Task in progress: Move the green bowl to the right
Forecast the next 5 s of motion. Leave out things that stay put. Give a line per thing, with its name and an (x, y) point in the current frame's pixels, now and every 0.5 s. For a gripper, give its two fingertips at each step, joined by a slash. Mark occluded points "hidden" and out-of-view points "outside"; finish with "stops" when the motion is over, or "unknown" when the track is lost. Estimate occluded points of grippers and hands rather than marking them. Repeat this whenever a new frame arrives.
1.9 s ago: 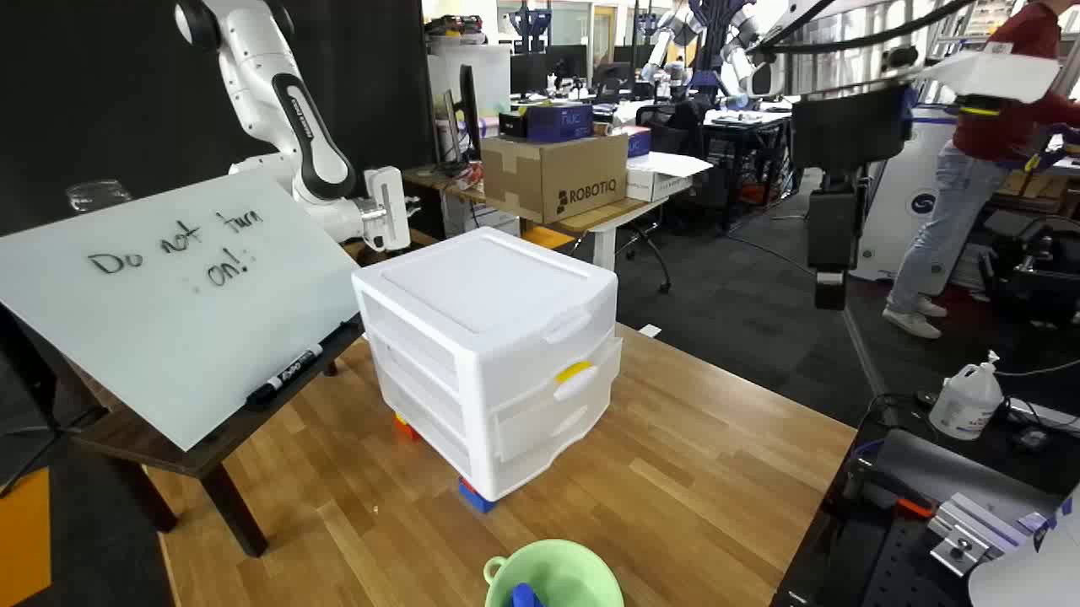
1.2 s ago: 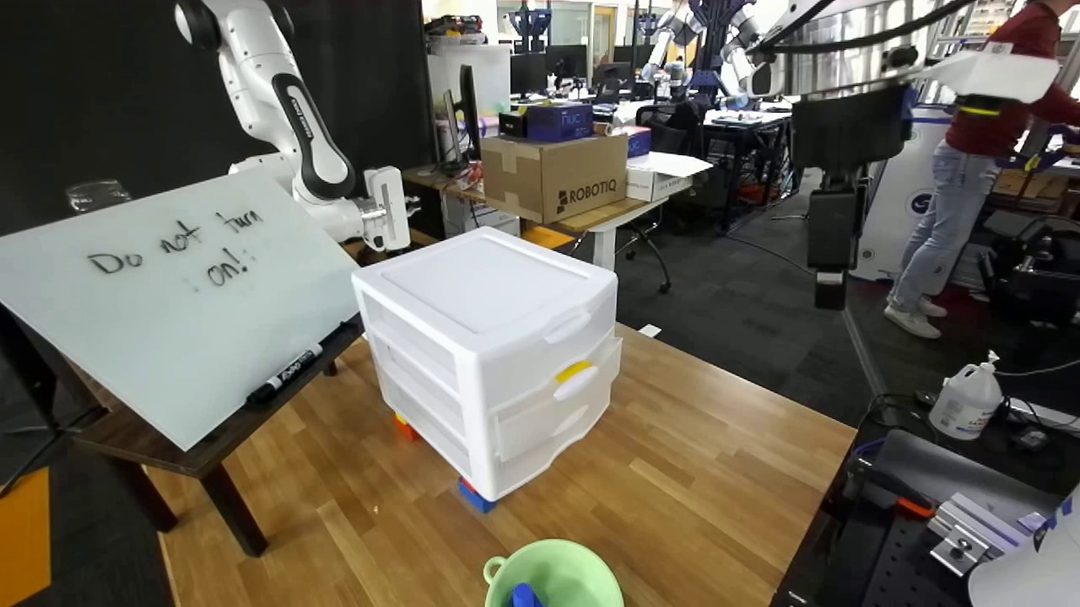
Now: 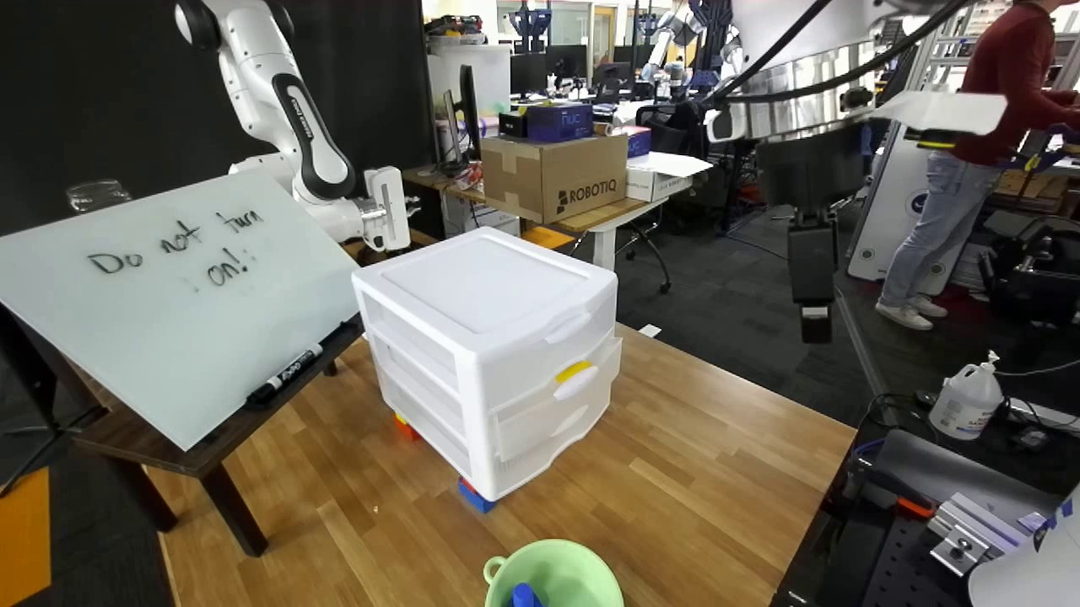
gripper: (815, 298)/(816, 336) (798, 310)/(796, 349) (786, 306)/(779, 343) (714, 320)/(691, 361) (673, 378)/(651, 429) (673, 374)/(650, 422) (661, 383)/(638, 432) (635, 424)/(619, 480) (613, 449)/(605, 510) stops

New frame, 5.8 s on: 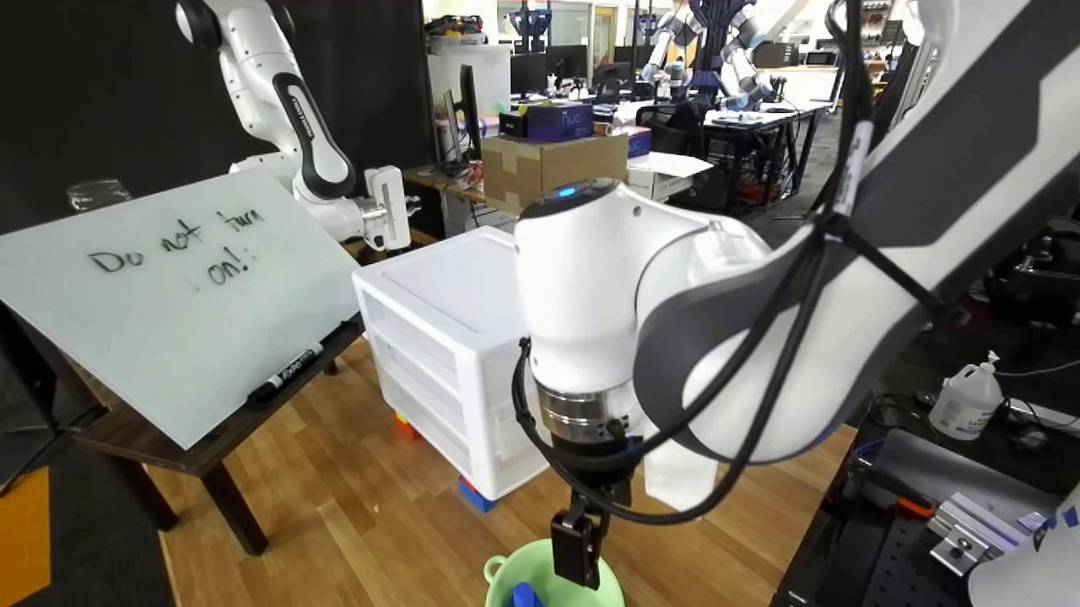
gripper: (616, 500)/(588, 574) (628, 516)/(590, 586) (628, 515)/(590, 584) (635, 501)/(596, 564) (644, 519)/(608, 582) (617, 521)/(580, 581) (605, 527)/(567, 584) (605, 527)/(565, 581) (605, 527)/(565, 579) (602, 527)/(561, 579) (613, 568)/outside

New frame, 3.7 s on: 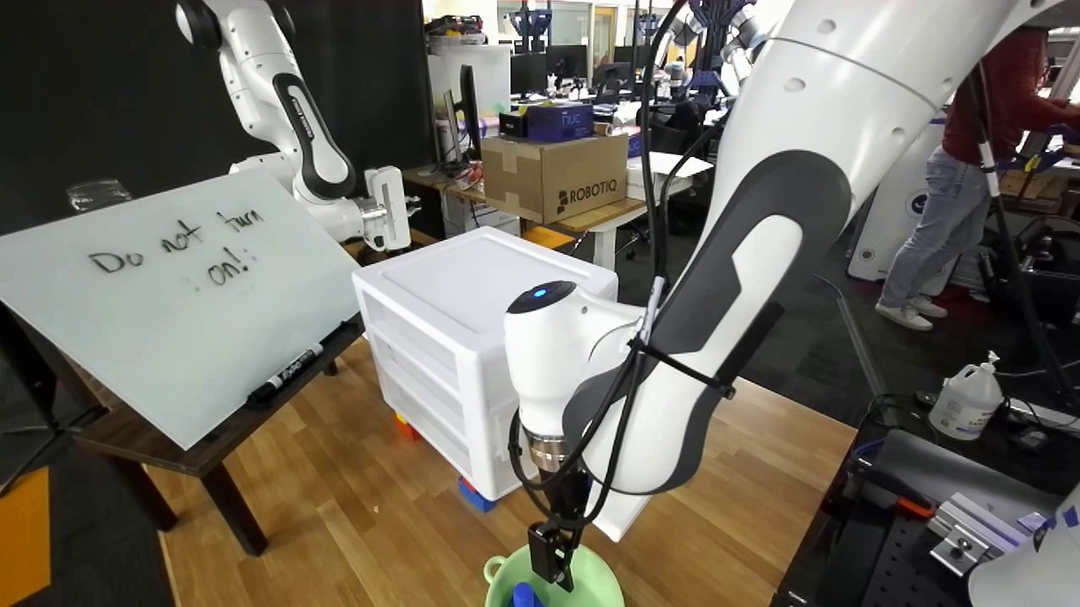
gripper: (606, 528)/(567, 581) (604, 527)/(564, 578) (602, 532)/(561, 585) (618, 586)/outside (631, 583)/outside (636, 566)/outside (630, 572)/outside (617, 593)/(609, 605) (612, 598)/(609, 603) (620, 590)/(617, 594) (610, 563)/(606, 567)

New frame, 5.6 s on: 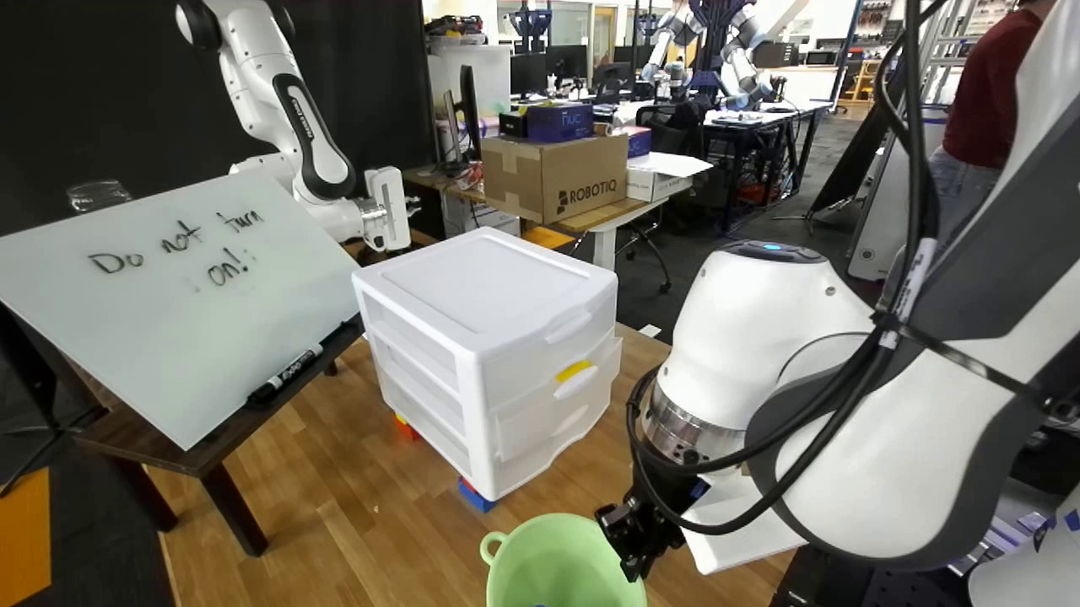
green bowl: (565, 592) (540, 567) (529, 549) (521, 534) (513, 481) (534, 421) (536, 429) (546, 440) (571, 472) (576, 470) (558, 438)
blue toy block: hidden (499, 592) (497, 580) (517, 575) (529, 520) (564, 454) (566, 463) (575, 472) (597, 499) (602, 493) (585, 462)
gripper: (634, 567)/(629, 569) (618, 562)/(612, 562) (612, 549)/(606, 548) (613, 549)/(606, 548) (592, 487)/(585, 484) (622, 467)/(616, 461) (622, 473)/(616, 467) (629, 481)/(623, 475) (662, 552)/(656, 545) (647, 529)/(642, 521) (618, 499)/(614, 492)

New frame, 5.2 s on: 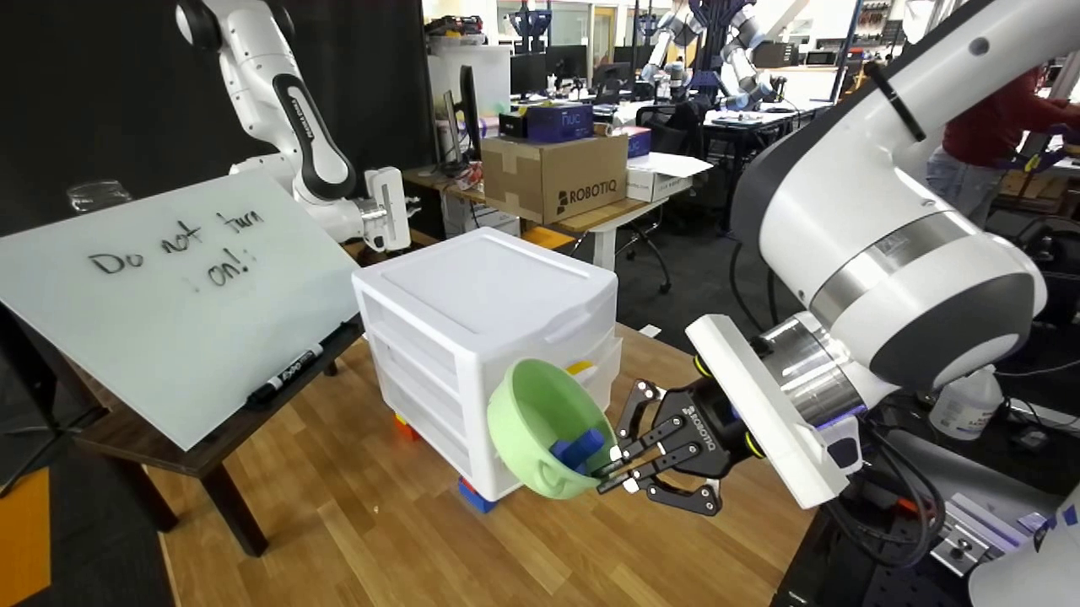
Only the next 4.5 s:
green bowl: (550, 428) (549, 424) (581, 449) (616, 477) (651, 504) stops
blue toy block: (577, 454) (574, 449) (606, 470) (642, 493) (677, 516) (674, 508) (670, 501) stops
gripper: (607, 490)/(603, 483) (603, 486)/(600, 478) (605, 486)/(602, 479) (651, 508)/(648, 501) (683, 557)/(682, 551) (670, 552)/(667, 537) (656, 549)/(647, 502) (653, 553)/(627, 485) outside/(599, 558) outside/(605, 572)

